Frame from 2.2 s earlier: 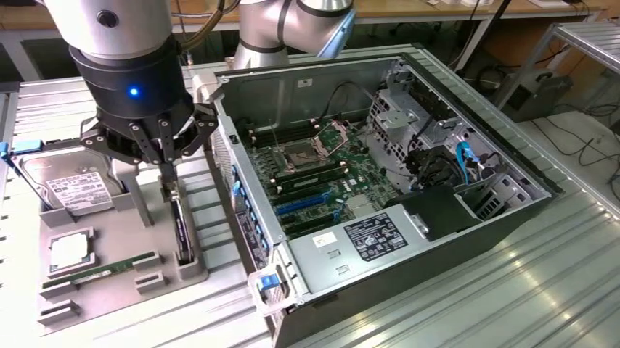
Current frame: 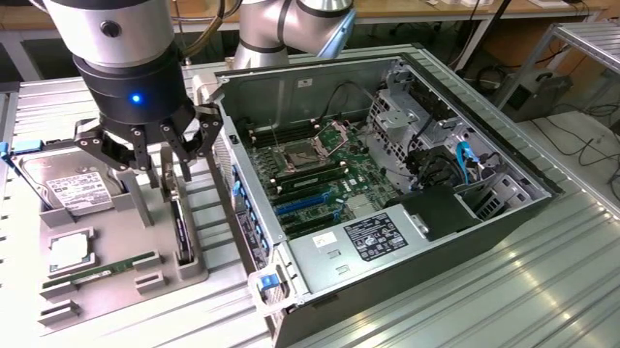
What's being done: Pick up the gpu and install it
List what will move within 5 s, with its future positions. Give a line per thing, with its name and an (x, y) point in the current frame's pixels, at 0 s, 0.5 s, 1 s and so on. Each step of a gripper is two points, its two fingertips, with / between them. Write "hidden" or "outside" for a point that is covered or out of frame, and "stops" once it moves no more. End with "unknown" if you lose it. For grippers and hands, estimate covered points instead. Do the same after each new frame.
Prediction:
gripper: (187, 178)/(159, 184) (188, 184)/(161, 189) (189, 189)/(162, 195) (189, 194)/(163, 200) (189, 201)/(163, 206) (190, 205)/(165, 211) (190, 209)/(166, 214) stops

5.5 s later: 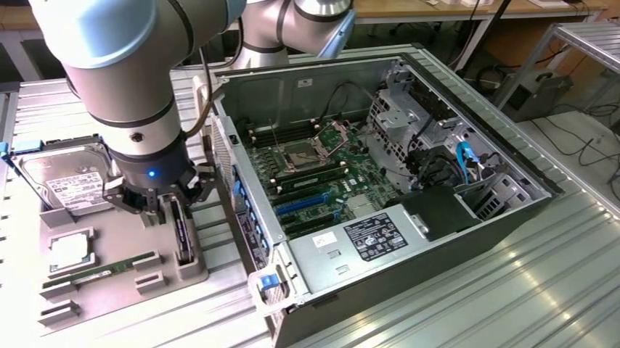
graphics card: (178, 221) (178, 221) (177, 221) (177, 220) (177, 219) (177, 218) (177, 217) (176, 214) (174, 208) (172, 201) (170, 191)
gripper: (189, 215)/(166, 220) (186, 216)/(169, 220) (184, 217)/(171, 219) (183, 216)/(171, 219) (183, 216)/(171, 220) (182, 216)/(171, 220) (182, 216)/(171, 219) (181, 213)/(170, 216) (179, 203)/(167, 207) (176, 193)/(163, 197) (174, 181)/(161, 185)

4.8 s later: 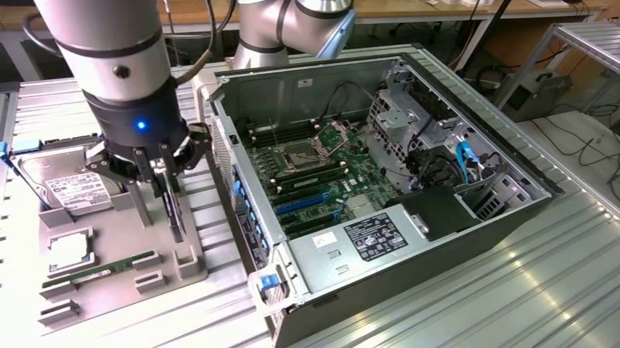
graphics card: (171, 197) (169, 183) (173, 167) (183, 150) (203, 140) (224, 130) (246, 121) (268, 112) (286, 110) (300, 113) (314, 117)
gripper: (175, 187)/(162, 190) (174, 174)/(160, 178) (176, 162)/(162, 165) (186, 146)/(172, 150) (207, 121)/(192, 124) (228, 102)/(213, 104) (249, 97)/(235, 99) (270, 95)/(256, 97) (292, 98)/(280, 100) (312, 102)/(300, 104) (320, 108)/(308, 110)

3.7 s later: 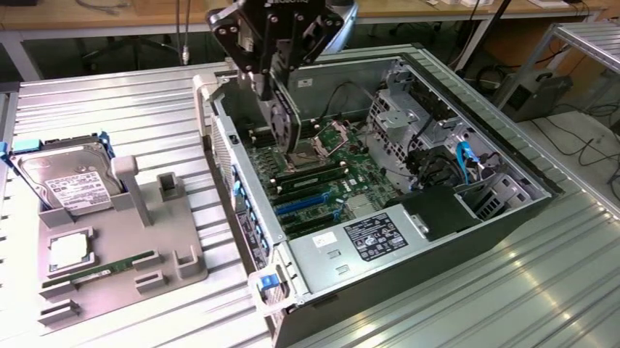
graphics card: (277, 108) (291, 111) (305, 115) (319, 118) (333, 121) stops
gripper: (278, 95)/(265, 98) (300, 99)/(287, 101) (316, 104)/(304, 106) (325, 112)/(314, 114) (341, 116)/(330, 118) (343, 119)/(333, 121) stops

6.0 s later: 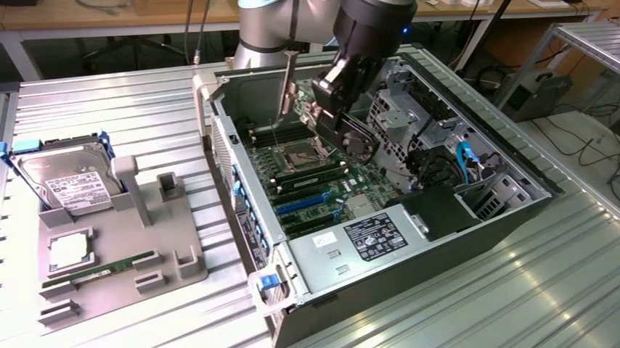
graphics card: (329, 125) (327, 126) (325, 127) (324, 129) (323, 131) (322, 133) (321, 137) (320, 140) (320, 143) (319, 145) (319, 148)
gripper: (338, 121)/(331, 127) (337, 123)/(331, 129) (335, 125)/(330, 132) (334, 127)/(330, 134) (333, 129)/(330, 137) (332, 131)/(330, 139) (331, 133)/(330, 141) (329, 136)/(330, 144) (328, 139)/(331, 147) (327, 142)/(331, 150) (327, 144)/(331, 152)

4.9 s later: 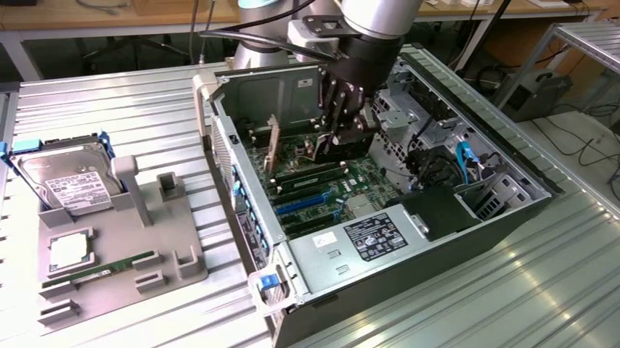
graphics card: (319, 148) (319, 150) (319, 153) (317, 158) (314, 164) (311, 169) (309, 174) (307, 178) (306, 182) (304, 185) (303, 188)
gripper: (327, 143)/(331, 152) (327, 146)/(331, 154) (326, 149)/(331, 157) (327, 152)/(332, 161) (321, 157)/(326, 166) (318, 163)/(323, 171) (316, 169)/(321, 177) (315, 173)/(320, 181) (314, 177)/(319, 185) (313, 181)/(317, 189) (310, 185)/(314, 193)

